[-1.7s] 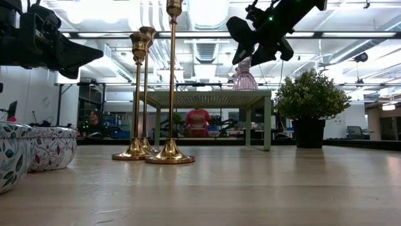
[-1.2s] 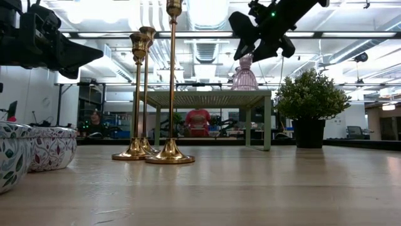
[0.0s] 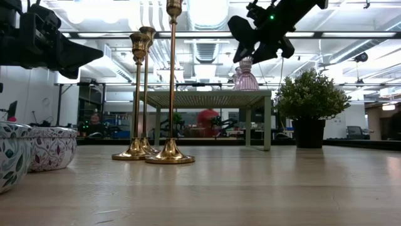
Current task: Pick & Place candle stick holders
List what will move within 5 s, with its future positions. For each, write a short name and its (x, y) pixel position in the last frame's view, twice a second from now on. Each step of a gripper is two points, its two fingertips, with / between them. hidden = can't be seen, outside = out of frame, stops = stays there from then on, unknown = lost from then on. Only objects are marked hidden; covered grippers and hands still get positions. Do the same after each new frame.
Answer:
robot's right gripper: (235, 61)/(246, 65) (231, 60)/(249, 65) (235, 46)/(253, 53) (238, 32)/(248, 39) (255, 51)/(255, 51) (256, 39)/(256, 39) (286, 30)/(286, 31) (309, 45)/(309, 45) (308, 65)/(308, 65) (309, 69)/(309, 69) (309, 69)/(309, 69)

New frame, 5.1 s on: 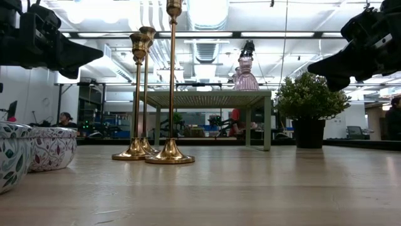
brass candlestick holder: (145, 91) (145, 91) (145, 91) (145, 91) (145, 91) (145, 91) (145, 91) (146, 89) (151, 70) (160, 45) (174, 43)
robot's left gripper: (100, 60)/(100, 60) (101, 56)/(101, 56) (101, 37)/(101, 37) (109, 53)/(108, 48) (135, 72)/(136, 62) (146, 70)/(146, 60) (152, 69)/(153, 62) (153, 70)/(154, 66) (158, 52)/(159, 50) (169, 18)/(170, 16) outside

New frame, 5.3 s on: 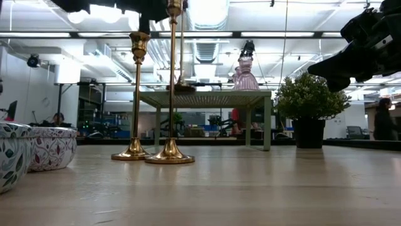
brass candlestick holder: (182, 41) (200, 44) (199, 38) (206, 57) (212, 64) stops
robot's left gripper: (184, 7)/(185, 5) (206, 15)/(207, 13) (199, 13)/(201, 12) (205, 32)/(206, 30) (212, 40)/(213, 39) (213, 41)/(215, 40) (214, 42)/(215, 41) (215, 44)/(217, 42) (209, 49)/(215, 45) (196, 38)/(201, 31) (156, 24)/(153, 13)

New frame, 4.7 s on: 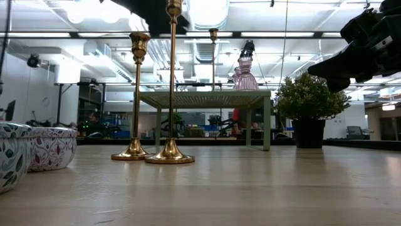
brass candlestick holder: (137, 96) (137, 96) (137, 96) (137, 96) (137, 96) (133, 94) (155, 41) (174, 13) (194, 19) (207, 40) (212, 60)
robot's left gripper: (184, 30)/(185, 22) (138, 38)/(132, 26) (131, 69)/(122, 58) (146, 79)/(138, 68) (151, 69)/(145, 61) (149, 60)/(148, 58) (162, 9)/(161, 6) outside outside (213, 30)/(214, 29) (213, 46)/(214, 45)

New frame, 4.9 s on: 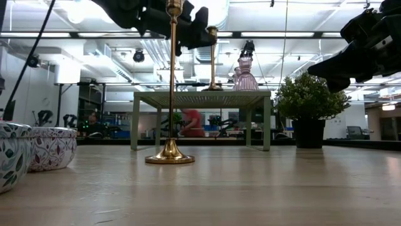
robot's left gripper: (213, 42)/(214, 41) (213, 51)/(215, 50) (214, 51)/(216, 50) (215, 49)/(216, 48) (215, 51)/(217, 50) (214, 55)/(218, 52) (212, 58)/(220, 51) (208, 55)/(215, 48) (190, 44)/(191, 33) (161, 49)/(151, 32) (164, 40)/(150, 19)

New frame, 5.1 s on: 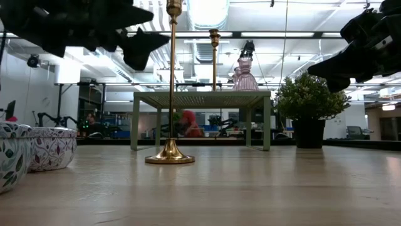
brass candlestick holder: (172, 80) (172, 80) (172, 80) (171, 79) (172, 77) (174, 75) (177, 73) (196, 35) (221, 12) (218, 20) (211, 39)
robot's left gripper: (168, 42)/(155, 21) (187, 50)/(177, 29) (183, 43)/(178, 34) (181, 38)/(180, 36) (181, 38)/(180, 36) (183, 33)/(182, 31) (184, 33)/(183, 31) outside outside outside (209, 22)/(210, 21)

